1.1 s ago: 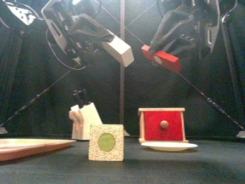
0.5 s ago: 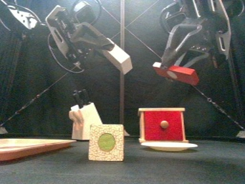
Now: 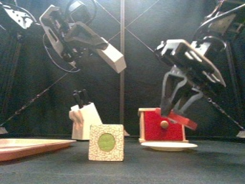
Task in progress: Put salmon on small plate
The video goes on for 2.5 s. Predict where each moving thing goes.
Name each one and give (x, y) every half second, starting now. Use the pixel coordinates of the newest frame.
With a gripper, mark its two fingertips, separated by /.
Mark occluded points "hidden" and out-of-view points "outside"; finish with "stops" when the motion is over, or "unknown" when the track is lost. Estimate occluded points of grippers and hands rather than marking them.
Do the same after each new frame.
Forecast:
red toy salmon slice: (176, 119) (172, 129) (167, 140) (166, 142) stops
right gripper: (164, 115)/(176, 116) (163, 121)/(175, 123) (162, 126)/(174, 129) stops

